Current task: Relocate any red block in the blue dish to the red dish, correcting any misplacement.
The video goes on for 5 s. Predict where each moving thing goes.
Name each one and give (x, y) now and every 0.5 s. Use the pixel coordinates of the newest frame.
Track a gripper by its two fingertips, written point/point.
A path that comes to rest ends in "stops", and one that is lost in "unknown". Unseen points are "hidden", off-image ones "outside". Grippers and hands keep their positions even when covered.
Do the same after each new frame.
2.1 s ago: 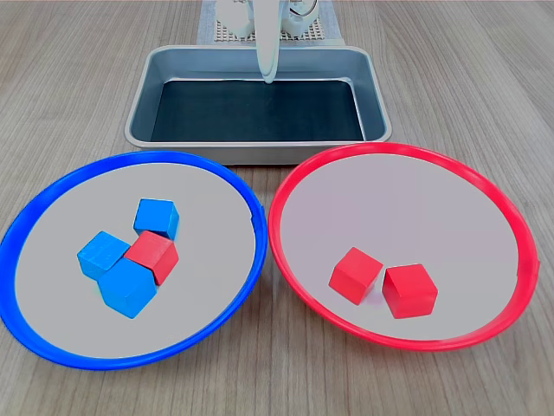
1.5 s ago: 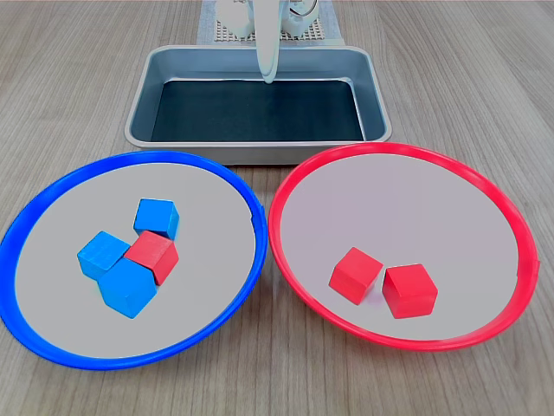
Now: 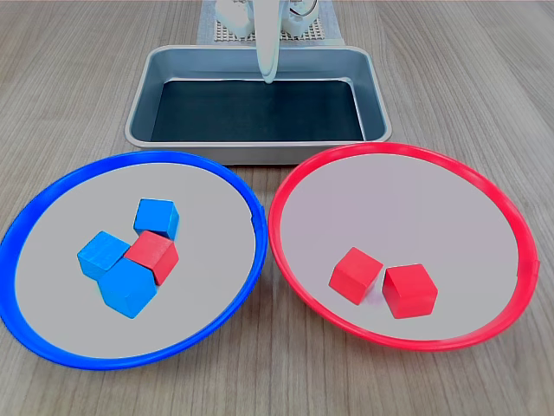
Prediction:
red cube: (151, 257) (151, 257) (151, 257) (151, 257) (151, 257) (151, 257) (151, 257) (151, 257) (150, 257) (153, 256) (221, 243)
blue cube: (157, 220) (157, 220) (157, 220) (157, 220) (157, 220) (157, 220) (158, 221) (166, 223) (168, 224) (173, 223) (176, 226)
white robot gripper: (269, 82)/(267, 75) (262, 84)/(262, 77) (235, 98)/(240, 92) (195, 119)/(206, 116) (158, 156)/(178, 160) (128, 218)/(159, 235) (122, 231)/(159, 253) (136, 239)/(177, 264) (134, 241)/(172, 272) (138, 243)/(174, 274) (203, 232)/(246, 257)

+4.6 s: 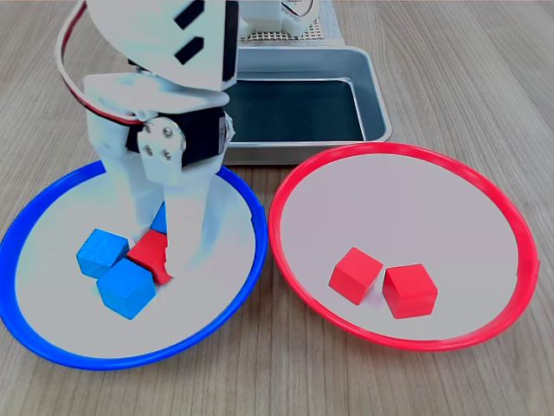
red cube: (154, 256) (238, 240) (322, 225) (389, 214) (388, 223) (387, 232) (387, 239) stops
blue cube: (174, 223) (177, 227) (180, 231) stops
white robot gripper: (139, 244)/(175, 275) (219, 229)/(263, 252) (298, 214)/(352, 230) (358, 199)/(417, 208) (344, 182)/(389, 187) (331, 165)/(361, 166) (308, 133)/(324, 130) (264, 60)/(264, 56) (265, 72)/(263, 65) (267, 79)/(264, 72) (267, 81)/(264, 74)

